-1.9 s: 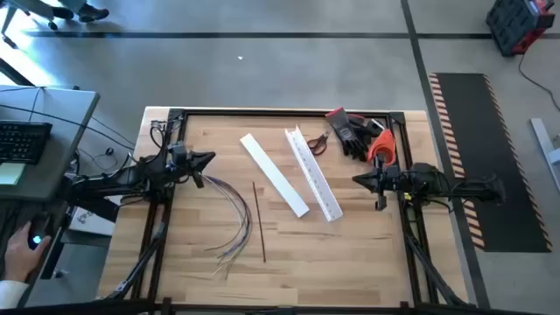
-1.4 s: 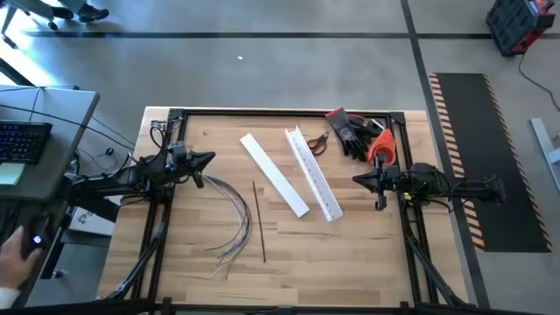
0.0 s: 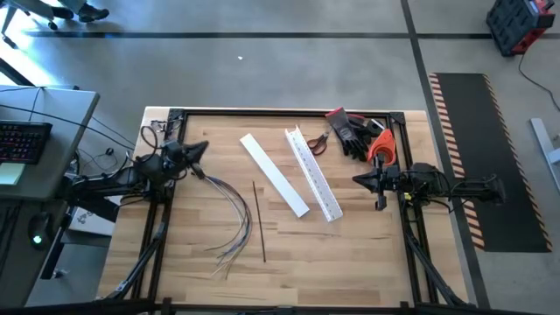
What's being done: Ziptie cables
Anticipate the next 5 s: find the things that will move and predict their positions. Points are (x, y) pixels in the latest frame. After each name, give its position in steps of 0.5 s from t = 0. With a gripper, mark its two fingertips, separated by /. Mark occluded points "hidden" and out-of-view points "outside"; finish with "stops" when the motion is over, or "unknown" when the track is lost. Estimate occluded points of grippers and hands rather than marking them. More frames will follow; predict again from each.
bundle of multicoloured wires: (238, 222) (238, 222) (238, 222) (238, 222) (238, 222) (238, 222) (241, 224) (246, 227) (248, 233) (222, 234) (248, 243)
robot's left gripper: (207, 142)/(207, 142) (207, 138)/(207, 138) (216, 160)/(220, 164) (200, 174)/(203, 182) (192, 171)/(194, 180) (194, 171)/(194, 171) (203, 159)/(203, 159) (226, 174)/(226, 174) (235, 180)/(235, 180) (212, 186)/(212, 186) (245, 189)/(245, 189)

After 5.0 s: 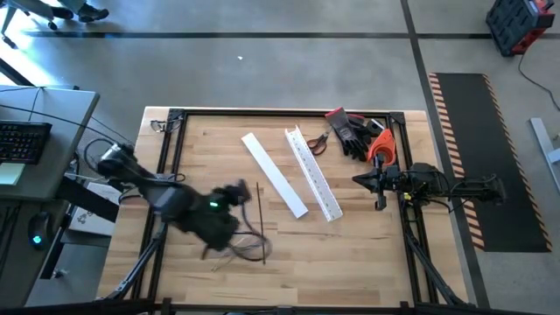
bundle of multicoloured wires: (248, 243) (257, 252) (265, 254) (271, 255) (273, 255) (273, 255) (273, 255) (273, 255) (279, 255) (277, 247) (273, 238)
robot's left gripper: (245, 189)/(245, 189) (290, 217)/(290, 217) (305, 223)/(305, 223) (317, 216)/(313, 222) (266, 236)/(266, 236) (251, 241)/(251, 249) (252, 240)/(250, 254) (251, 238)/(251, 250) (253, 243)/(253, 244) (260, 230)/(260, 230) (236, 218)/(236, 218)

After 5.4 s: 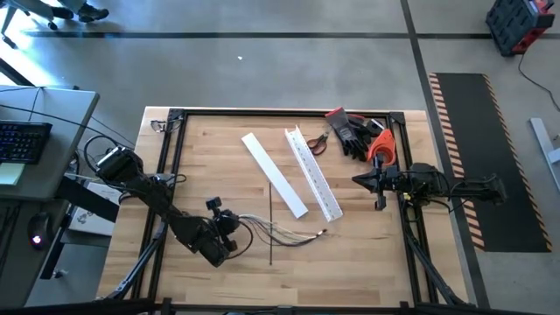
robot's left gripper: (239, 217)/(239, 217) (238, 214)/(241, 222) (241, 217)/(244, 225) (212, 200)/(217, 207) (232, 207)/(237, 214) (233, 206)/(238, 214) (235, 206)/(240, 214) (236, 206)/(241, 213) (239, 209)/(244, 217) (242, 211)/(247, 219) (247, 214)/(252, 223)
robot's right gripper: (352, 179)/(352, 179) (352, 179)/(352, 179) (352, 178)/(352, 178) (364, 194)/(364, 194) (375, 234)/(375, 234) (302, 235)/(302, 235) (279, 258)/(276, 253) (273, 259)/(267, 256) (269, 257)/(269, 257) (261, 253)/(261, 253) (275, 238)/(275, 238)

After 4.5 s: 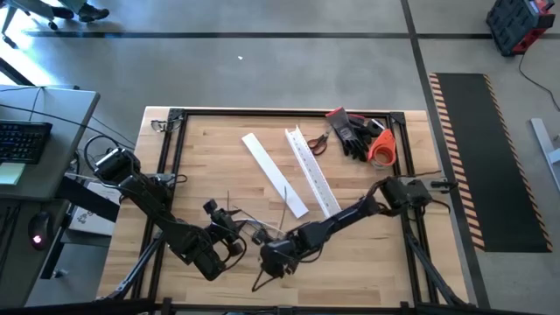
robot's left gripper: (242, 211)/(247, 219) (247, 214)/(252, 223) (268, 227)/(270, 237) (277, 234)/(277, 244) (283, 238)/(283, 244) (283, 243)/(283, 243) (282, 244)/(282, 244) (282, 244)/(282, 244) (283, 246)/(283, 246) (277, 252)/(277, 252) (273, 253)/(273, 253)
robot's right gripper: (261, 253)/(261, 253) (275, 238)/(275, 238) (284, 237)/(284, 237) (281, 240)/(281, 240) (280, 241)/(280, 241) (283, 243)/(282, 239) (288, 250)/(287, 249) (272, 248)/(272, 248) (273, 247)/(273, 247) (273, 245)/(273, 245) (271, 212)/(273, 206)

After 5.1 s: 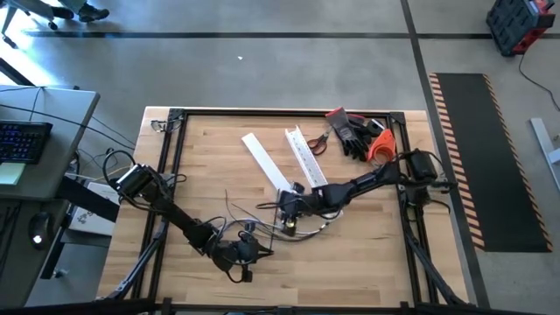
robot's right gripper: (276, 216)/(278, 208) (285, 203)/(287, 196) (278, 196)/(280, 188) (278, 198)/(280, 189) (276, 203)/(278, 193) (270, 193)/(273, 184) (270, 203)/(272, 193) (269, 213)/(269, 203) (271, 198)/(273, 187) (276, 204)/(279, 194) (277, 210)/(279, 201)

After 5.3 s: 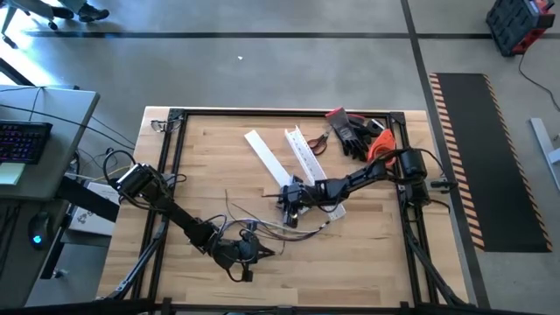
robot's right gripper: (277, 208)/(277, 205) (269, 210)/(269, 210) (277, 217)/(277, 217) (269, 225)/(269, 225) (282, 218)/(286, 208) (291, 215)/(295, 205) (292, 207)/(297, 198) (292, 209)/(294, 203) (289, 208)/(290, 204) (284, 206)/(289, 196) (286, 216)/(288, 207)

